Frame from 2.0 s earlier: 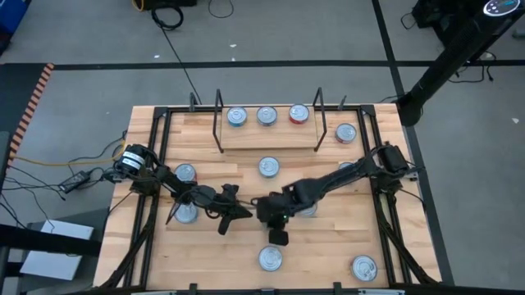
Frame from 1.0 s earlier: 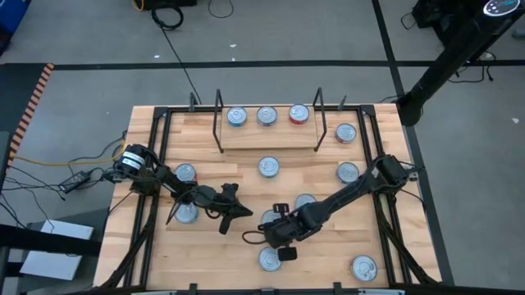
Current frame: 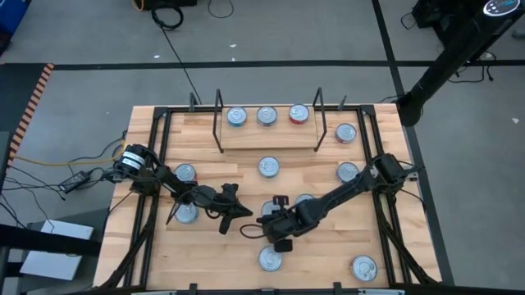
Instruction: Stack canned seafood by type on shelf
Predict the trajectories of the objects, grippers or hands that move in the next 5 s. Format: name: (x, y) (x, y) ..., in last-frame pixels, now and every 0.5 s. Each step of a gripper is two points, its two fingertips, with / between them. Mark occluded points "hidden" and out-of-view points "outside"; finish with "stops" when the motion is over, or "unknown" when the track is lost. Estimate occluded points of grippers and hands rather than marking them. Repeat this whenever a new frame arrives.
blue-label seafood can: (272, 211) (271, 212) (270, 213) hidden (269, 219) (269, 219) (269, 219) (269, 220) (267, 215) (267, 220) (267, 220)
robot's right gripper: (272, 227)/(272, 222) (273, 225)/(273, 221) (274, 224)/(274, 224) (268, 231)/(268, 231) (266, 237)/(266, 235) (262, 236)/(263, 232) (264, 234)/(265, 231) (266, 233)/(266, 230) (267, 228)/(267, 227) (264, 228)/(264, 228) (271, 235)/(271, 232)

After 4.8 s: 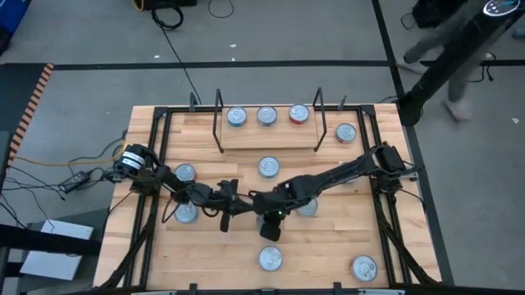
robot's left gripper: (254, 208)/(254, 208) (260, 202)/(260, 202) (262, 206)/(262, 206) (265, 207)/(265, 207) (263, 210)/(263, 210) (261, 210)/(261, 210) (249, 202)/(249, 202) (247, 201)/(247, 201) stops
robot's right gripper: (267, 225)/(267, 224) (275, 237)/(275, 236) (271, 232)/(271, 232) (265, 228)/(265, 228) (262, 216)/(262, 215) (263, 215)/(264, 214) (263, 213)/(265, 207) (270, 216)/(270, 200) (273, 218)/(272, 204) (270, 212)/(270, 204) (265, 147)/(265, 138)

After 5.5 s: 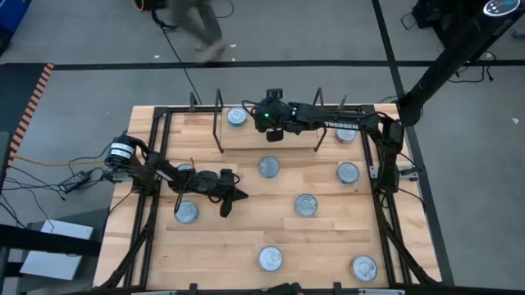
robot's right gripper: (266, 114)/(266, 106) (267, 117)/(267, 110) (267, 121)/(267, 111) (269, 120)/(269, 111) (269, 120)/(269, 110) (269, 117)/(270, 108) (266, 108)/(266, 107) (271, 112)/(272, 112) (271, 113)/(271, 113) (274, 120)/(274, 120) (272, 122)/(272, 122)

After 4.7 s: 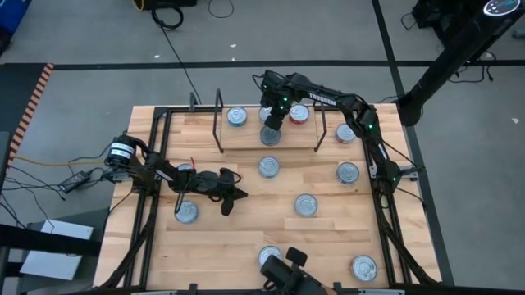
robot's left gripper: (247, 195)/(247, 195) (247, 195)/(247, 195) (247, 195)/(247, 195) (247, 195)/(247, 195) (250, 195)/(250, 195) (251, 197)/(251, 197) (254, 194)/(254, 194) (258, 181)/(258, 181) stops
robot's right gripper: (275, 119)/(275, 119) (272, 131)/(273, 131) (272, 135)/(272, 135) (266, 133)/(266, 132) (259, 142)/(259, 142) (270, 189)/(270, 189) (321, 174)/(321, 174) (340, 165)/(340, 165) (344, 167)/(344, 167) (335, 163)/(335, 163) (341, 172)/(341, 172)

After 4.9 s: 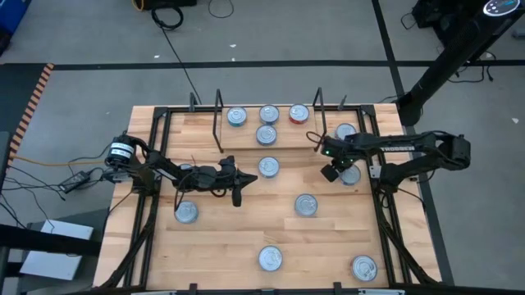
pink-label seafood can: (345, 134) (345, 134) (345, 134) (345, 134) (345, 143) (344, 152) (343, 161) (334, 176) (327, 182) (320, 187) (318, 188)
silver-lidded seafood can: (349, 175) (361, 183) stops
robot's right gripper: (337, 167)/(337, 167) (338, 178)/(338, 178) (345, 142)/(345, 142) (347, 137)/(347, 137) (345, 143)/(345, 143) (351, 158)/(351, 158) (347, 170)/(347, 170) (342, 184)/(342, 184) (330, 194)/(330, 194) (322, 190)/(323, 190) (325, 198)/(326, 191)

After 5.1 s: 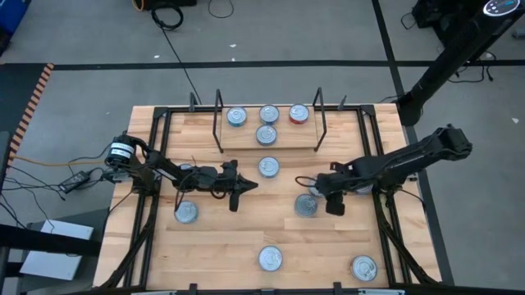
pink-label seafood can: (318, 188) (318, 185) (317, 184) (313, 187) (307, 193) (301, 199) (297, 207) (292, 211) (280, 216) (269, 220) (267, 218)
robot's left gripper: (258, 185)/(258, 185) (257, 188)/(257, 188) (257, 189)/(257, 189) (257, 189)/(257, 189) (257, 189)/(257, 189) (257, 189)/(257, 189) (257, 189)/(257, 189) (257, 189)/(257, 189) (257, 189)/(257, 189) (256, 197)/(256, 197) (256, 202)/(256, 202)
robot's right gripper: (326, 198)/(327, 190) (325, 201)/(324, 193) (322, 200)/(321, 195) (321, 196)/(321, 196) (315, 196)/(315, 196) (303, 203)/(303, 203) (299, 210)/(299, 210) (301, 208)/(301, 208) (299, 205)/(299, 203) (281, 226)/(281, 223) (273, 234)/(273, 233)

